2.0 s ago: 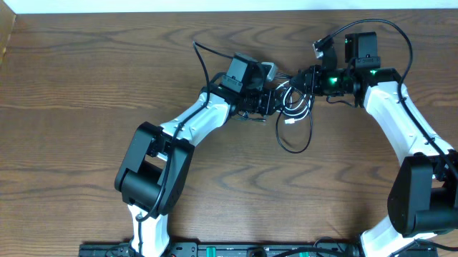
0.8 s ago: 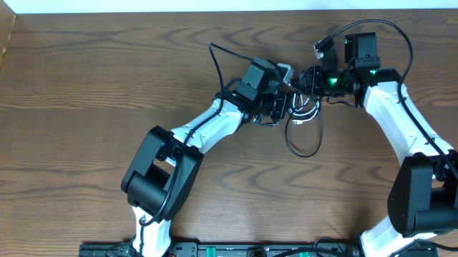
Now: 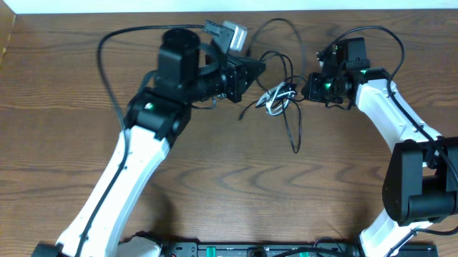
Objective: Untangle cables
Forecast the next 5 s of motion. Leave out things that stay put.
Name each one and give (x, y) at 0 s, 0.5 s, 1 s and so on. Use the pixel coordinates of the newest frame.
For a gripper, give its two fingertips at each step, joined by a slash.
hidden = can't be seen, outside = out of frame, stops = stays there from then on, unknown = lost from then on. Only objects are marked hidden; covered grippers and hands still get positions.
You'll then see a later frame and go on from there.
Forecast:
white cable: (276, 99) (267, 97) (236, 124) (236, 128) (240, 125) (263, 112) (286, 96) (289, 108) (288, 106) (289, 106) (293, 101)
black USB cable: (289, 104) (287, 95) (260, 116) (255, 118) (259, 119) (283, 109) (293, 89) (285, 97) (289, 97) (297, 99) (298, 96)
thin black cable: (273, 69) (260, 68) (241, 95) (240, 100) (242, 97) (243, 86) (225, 96) (229, 124) (229, 124) (229, 121) (228, 119)
robot's left gripper: (263, 64)/(264, 65) (252, 56)/(253, 57) (247, 55)/(248, 55) (248, 47)/(249, 48) (248, 47)/(249, 47) (210, 55)/(211, 55) (148, 80)/(150, 79) (175, 100)/(198, 97) (243, 95)/(258, 109) (285, 101)/(294, 115) (286, 96)/(296, 111)
robot's right gripper: (304, 91)/(304, 91) (294, 98)/(306, 100) (287, 77)/(307, 76) (250, 96)/(267, 91) (241, 124)/(254, 115) (288, 98)/(288, 98) (298, 80)/(298, 80) (290, 86)/(290, 86) (289, 84)/(289, 84) (287, 83)/(287, 83) (289, 77)/(289, 77)

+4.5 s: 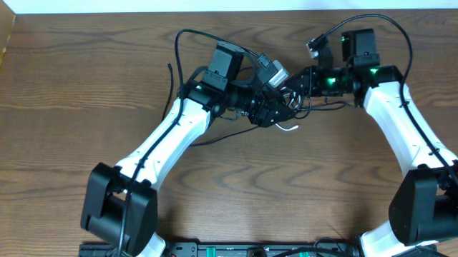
white cable: (289, 106) (293, 101) (296, 96) (295, 99) (294, 101) (283, 102) (270, 102) (259, 101) (253, 101) (251, 97) (255, 81)
black USB cable: (297, 99) (298, 96) (298, 94) (299, 95) (300, 97) (284, 99) (264, 101) (250, 102) (244, 101) (240, 104) (247, 89)
thin black cable: (229, 121) (228, 119) (228, 117) (226, 115) (224, 114) (219, 114) (214, 114) (209, 114) (206, 114) (205, 114) (218, 105)
robot's left gripper: (285, 101)/(294, 115) (286, 96)/(296, 111) (293, 102)/(301, 112) (285, 95)/(295, 103) (292, 98)/(297, 102) (289, 110)/(290, 110) (271, 94)/(272, 95) (254, 90)/(256, 90) (246, 85)/(248, 85) (249, 85)/(251, 84) (226, 64)/(227, 64)
robot's right gripper: (287, 83)/(287, 83) (289, 77)/(289, 77) (288, 76)/(288, 76) (287, 76)/(287, 76) (287, 76)/(287, 76) (308, 71)/(308, 71) (300, 70)/(309, 69) (272, 86)/(280, 84) (261, 90)/(273, 90) (261, 88)/(261, 88) (287, 94)/(287, 94)

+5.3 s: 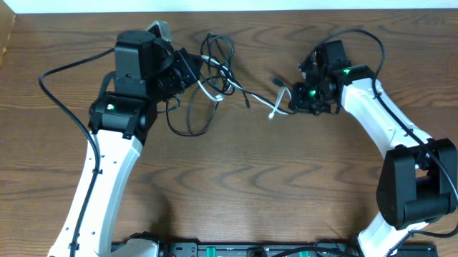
white cable: (238, 87) (191, 103) (240, 105) (242, 103) (243, 101) (233, 106) (228, 112) (237, 113) (248, 108) (260, 98) (245, 88)
black USB cable: (235, 80) (203, 83) (235, 96) (241, 98) (246, 100) (239, 99) (235, 97) (246, 101) (257, 101) (269, 94) (260, 79)
thin black cable: (201, 95) (189, 94) (213, 97) (216, 99) (219, 101) (211, 106) (206, 106) (214, 104) (223, 100) (233, 93) (249, 93)
robot's left gripper: (198, 60)/(199, 59) (198, 59)/(199, 58) (220, 68)/(222, 68) (230, 69)/(231, 68) (231, 70)/(232, 69) (206, 85)/(207, 85) (206, 85)/(208, 84) (231, 84)/(232, 84) (217, 87)/(218, 87) (217, 78)/(218, 78) (243, 53)/(244, 53)
robot's right gripper: (292, 107)/(292, 107) (282, 92)/(305, 88) (240, 70)/(252, 62) (234, 70)/(248, 70) (251, 79)/(251, 79) (280, 60)/(280, 60) (289, 53)/(296, 49) (262, 75)/(272, 74) (281, 58)/(281, 58) (327, 71)/(327, 71) (327, 82)/(349, 85)

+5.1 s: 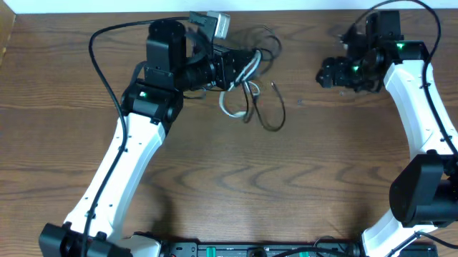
white cable: (240, 86) (254, 97) (249, 93) (256, 98) (270, 98) (273, 114) (273, 114) (273, 116) (258, 116) (253, 114) (249, 112)
black USB cable: (257, 75) (262, 85) (260, 85) (261, 90) (270, 100) (273, 110) (273, 111) (272, 112) (265, 111) stops
thin black cable: (253, 94) (258, 107) (257, 109) (257, 109) (256, 99) (259, 104) (259, 105) (261, 107) (264, 114) (261, 113) (260, 111)
robot's left gripper: (250, 54)/(251, 54) (254, 59)/(255, 60) (253, 64)/(254, 64) (253, 66)/(254, 66) (220, 50)/(221, 50) (213, 71)/(217, 71) (258, 95)/(279, 108) (270, 107)/(271, 107) (262, 86)/(263, 87) (256, 84)/(257, 84) (253, 81)/(254, 81)
robot's right gripper: (316, 77)/(342, 79) (290, 61)/(304, 57) (288, 55)/(299, 49) (286, 61)/(295, 61) (326, 83)/(330, 84) (325, 83)/(338, 85) (318, 85)/(339, 89) (304, 86)/(323, 87) (286, 73)/(297, 72) (271, 78)/(283, 79) (263, 88)/(265, 88)

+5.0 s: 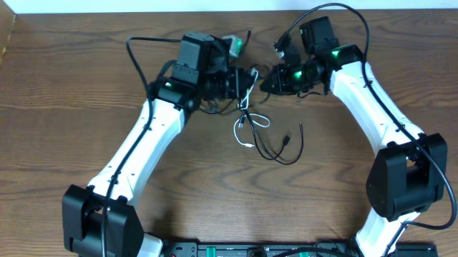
white cable: (249, 112) (248, 91) (230, 108) (219, 114) (208, 115) (207, 108) (209, 98) (216, 89) (218, 91) (183, 121) (194, 111)
black USB cable: (261, 111) (269, 94) (288, 101) (293, 121) (276, 135) (272, 139) (273, 135) (282, 133) (307, 128) (312, 149) (316, 151)
thin black cable: (260, 111) (251, 106) (240, 124) (227, 132) (215, 135) (213, 127) (214, 116) (221, 105) (224, 101) (182, 131) (192, 124)
robot's left gripper: (253, 81)/(254, 81) (222, 80)/(223, 80) (202, 102)/(203, 102) (193, 102)/(194, 102) (207, 94)/(208, 94) (207, 73)/(208, 74) (208, 74)/(209, 75) (202, 72)/(204, 73) (193, 80)/(194, 80) (188, 79)/(189, 79) (185, 80)/(186, 81)
robot's right gripper: (263, 88)/(265, 88) (318, 80)/(318, 80) (359, 80)/(359, 80) (382, 80)/(390, 84) (291, 75)/(308, 71) (262, 83)/(277, 66) (234, 96)/(241, 78) (263, 70)/(263, 70) (354, 49)/(354, 49) (350, 62)/(350, 62) (358, 65)/(390, 77)

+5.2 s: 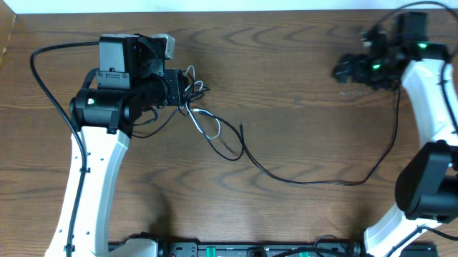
white cable: (198, 107) (197, 106) (197, 106) (195, 107) (193, 108) (193, 108) (195, 107) (205, 100) (216, 93) (224, 88) (227, 85)
black USB cable: (318, 152) (321, 145) (321, 145) (356, 121) (401, 94) (424, 105) (424, 105) hidden hidden hidden (452, 99)
thin black cable: (195, 122) (195, 122) (195, 122) (195, 122) (195, 122) (195, 122) (196, 121) (203, 117) (210, 112) (215, 109) (218, 110)
robot's left gripper: (185, 81)/(187, 81) (180, 80)/(182, 80) (180, 80)/(181, 80) (180, 81)/(181, 81) (180, 81)/(181, 81) (180, 81)/(181, 81) (180, 81)/(181, 81) (180, 82)/(181, 82) (187, 77)/(188, 77) (226, 56)/(227, 56) (226, 54)/(227, 54)
robot's right gripper: (332, 73)/(363, 77) (256, 143)/(272, 123) (252, 168)/(262, 150) (291, 130)/(291, 130) (417, 81)/(417, 81) (453, 78)/outside (366, 79)/(391, 86) (401, 101)/(408, 105) (418, 84)/(433, 95) (312, 51)/(329, 52) (252, 79)/(267, 71)

